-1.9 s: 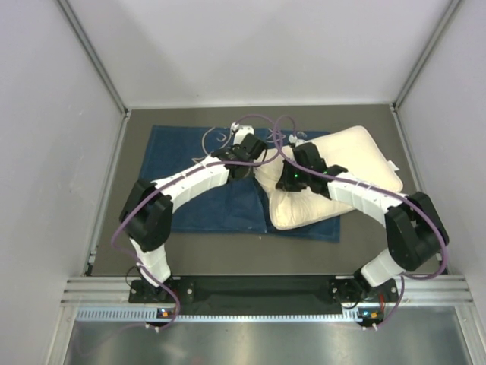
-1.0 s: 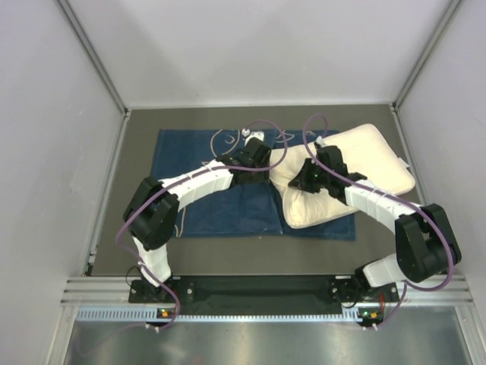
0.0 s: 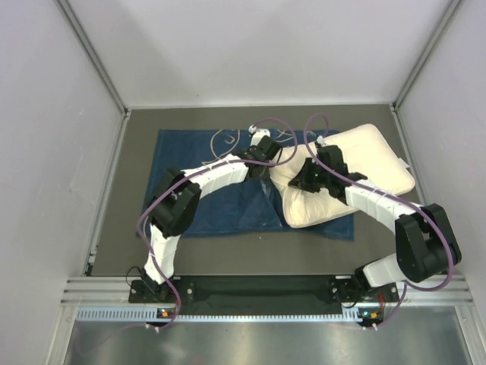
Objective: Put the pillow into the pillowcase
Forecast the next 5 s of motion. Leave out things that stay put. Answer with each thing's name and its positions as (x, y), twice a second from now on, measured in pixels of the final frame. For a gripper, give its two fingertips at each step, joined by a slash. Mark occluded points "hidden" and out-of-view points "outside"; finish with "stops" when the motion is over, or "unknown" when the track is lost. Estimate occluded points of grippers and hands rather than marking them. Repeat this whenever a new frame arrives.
cream pillow: (340, 176) (339, 176) (334, 171) (325, 167) (323, 163) (323, 162) (322, 162) (322, 162) (322, 162) (322, 162) (326, 164)
blue embroidered pillowcase: (248, 182) (248, 181) (245, 179) (238, 176) stops
robot's left gripper: (258, 172)/(258, 172) (255, 161)/(255, 161) (259, 162)/(259, 162) (261, 166)/(261, 166) (266, 165)/(266, 165) (278, 161)/(278, 161) (284, 162)/(284, 162) (270, 157)/(270, 157) (260, 166)/(260, 166) (269, 168)/(269, 168) (277, 160)/(277, 160)
robot's right gripper: (291, 184)/(291, 184) (289, 185)/(289, 185) (280, 173)/(280, 173) (269, 163)/(269, 163) (269, 149)/(269, 149) (265, 144)/(265, 144) (261, 147)/(262, 149) (293, 137)/(300, 144) (311, 196)/(320, 201) (318, 219)/(329, 225) (312, 213)/(319, 217)

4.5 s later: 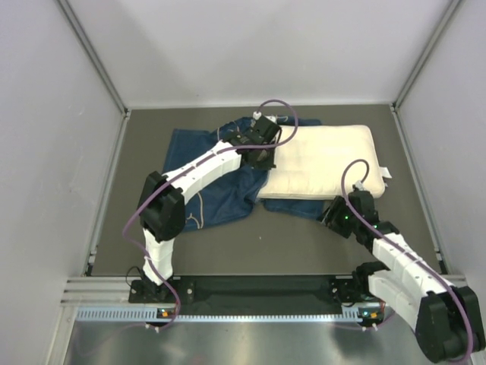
cream pillow: (322, 162) (327, 164) (331, 165) (336, 167) (336, 167) (336, 167) (336, 167) (326, 168) (315, 170) (317, 174) (321, 179)
blue embroidered pillowcase: (238, 172) (240, 174) (243, 175) (246, 177) (246, 177) (246, 177) (246, 177) (242, 173) (240, 173) (240, 176) (243, 180)
robot's left gripper: (269, 167)/(269, 167) (277, 160)/(277, 160) (277, 160)/(277, 160) (269, 164)/(287, 167) (291, 181)/(306, 204) (305, 183)/(315, 207) (306, 193)/(306, 193) (291, 186)/(291, 186) (263, 180)/(263, 180) (263, 175)/(269, 183) (267, 146)/(280, 158)
robot's right gripper: (318, 219)/(329, 225) (312, 214)/(318, 217) (335, 209)/(335, 209) (348, 217)/(348, 217) (344, 214)/(344, 214) (344, 211)/(344, 211) (344, 211)/(344, 211) (349, 210)/(349, 210) (358, 210)/(358, 210) (363, 208)/(363, 208) (355, 208)/(368, 226)

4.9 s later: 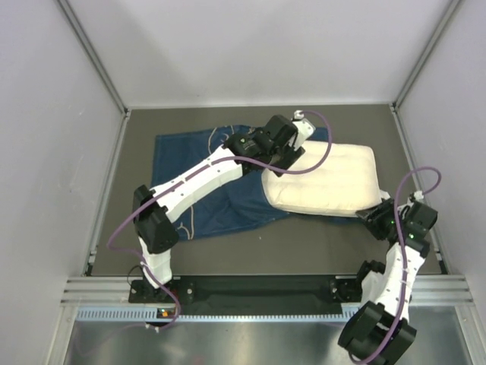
cream pillow: (321, 179) (322, 179) (322, 180) (323, 180) (322, 180) (323, 180) (293, 177) (264, 185) (234, 192) stops
blue embroidered pillowcase: (243, 180) (243, 180) (243, 180) (243, 180) (243, 180) (243, 180) (226, 181) (196, 185) (167, 188) stops
robot's left gripper: (272, 154)/(283, 166) (251, 148)/(266, 155) (254, 164)/(265, 169) (257, 167)/(269, 173) (260, 169)/(260, 169) (270, 166)/(270, 166) (280, 160)/(280, 160) (261, 167)/(261, 167) (254, 171)/(254, 171) (201, 137)/(222, 142) (195, 150)/(211, 157)
robot's right gripper: (357, 212)/(363, 221) (362, 206)/(376, 226) (378, 182)/(391, 205) (377, 169)/(392, 192) (376, 172)/(390, 194) (360, 166)/(373, 186) (317, 166)/(329, 174) (296, 171)/(306, 176) (271, 194)/(281, 198) (272, 178)/(287, 185) (268, 175)/(282, 183)

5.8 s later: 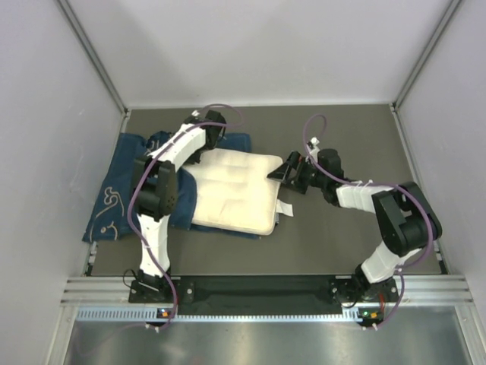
cream pillow: (232, 191) (231, 190) (236, 185) (246, 176) (250, 191) (232, 196) (223, 193) (221, 185) (218, 177) (217, 173) (215, 168)
blue embroidered pillowcase: (169, 187) (168, 185) (171, 174) (180, 155) (188, 170) (177, 167) (170, 154) (167, 163) stops
robot's left gripper: (174, 163)/(177, 164) (177, 159)/(177, 159) (194, 148)/(194, 148) (222, 139)/(222, 139) (229, 160)/(229, 160) (213, 158)/(213, 158) (209, 151)/(219, 155) (208, 161)/(237, 169) (215, 194)/(240, 209) (227, 180)/(250, 200) (225, 181)/(245, 196)
robot's right gripper: (269, 176)/(281, 184) (259, 181)/(270, 189) (250, 181)/(250, 182) (268, 167)/(268, 167) (281, 194)/(282, 194) (251, 189)/(252, 189) (246, 187)/(246, 187) (243, 177)/(244, 177) (239, 166)/(240, 166) (239, 160)/(239, 160) (238, 159)/(239, 159)

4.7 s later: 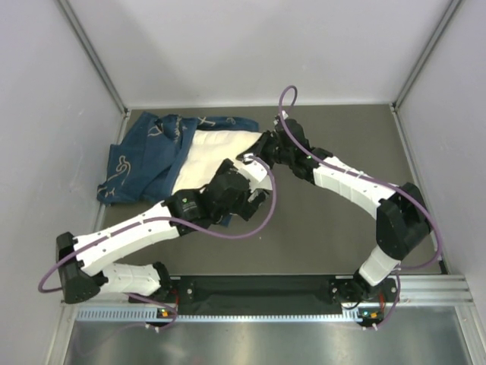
cream pillow: (216, 170) (214, 167) (210, 162) (208, 159) (206, 157) (203, 155) (213, 126) (259, 122) (293, 157) (317, 192) (317, 200)
blue embroidered pillowcase: (167, 163) (166, 162) (166, 161) (166, 161) (166, 161) (165, 160) (170, 163) (231, 179) (251, 183) (259, 183) (259, 182)
robot's left gripper: (230, 181)/(253, 200) (228, 186)/(228, 186) (215, 178)/(215, 178) (211, 171)/(211, 171) (210, 170)/(210, 170) (202, 167)/(202, 167) (204, 132)/(204, 132) (247, 134)/(247, 134) (290, 167)/(291, 167) (281, 174)/(303, 193) (285, 164)/(304, 182)
robot's right gripper: (238, 159)/(239, 159) (234, 156)/(242, 162) (264, 155)/(276, 166) (232, 190)/(246, 199) (219, 191)/(231, 201) (225, 194)/(225, 194) (235, 132)/(235, 132) (277, 115)/(277, 115) (321, 190)/(321, 190) (321, 223)/(321, 223) (328, 229)/(328, 229)

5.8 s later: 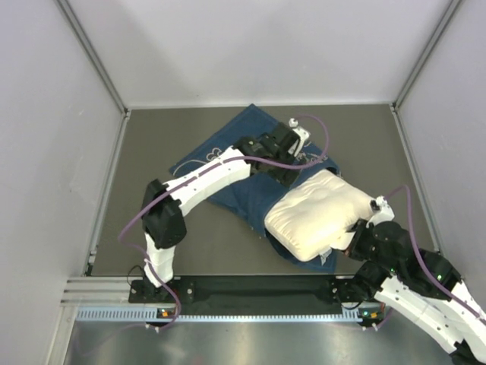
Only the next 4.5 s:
cream pillow: (316, 213) (314, 222) (314, 222) (314, 220) (315, 206) (298, 134) (258, 98) (257, 97) (247, 81) (284, 115)
blue embroidered pillowcase: (259, 181) (261, 183) (261, 183) (260, 181) (257, 175) (255, 168) (240, 140) (243, 145) (239, 98) (299, 151)
robot's left gripper: (270, 167)/(291, 182) (273, 185)/(290, 202) (288, 177)/(302, 193) (298, 180)/(304, 187) (299, 168)/(299, 168) (246, 94)/(246, 94) (202, 62)/(202, 62) (203, 81)/(203, 81) (191, 63)/(191, 63) (217, 75)/(217, 75)
robot's right gripper: (332, 239)/(332, 239) (328, 250)/(328, 250) (328, 250)/(328, 250) (328, 249)/(328, 249) (336, 233)/(336, 233) (357, 81)/(357, 81) (329, 64)/(329, 64) (382, 51)/(382, 51) (333, 82)/(333, 82) (423, 61)/(423, 61)

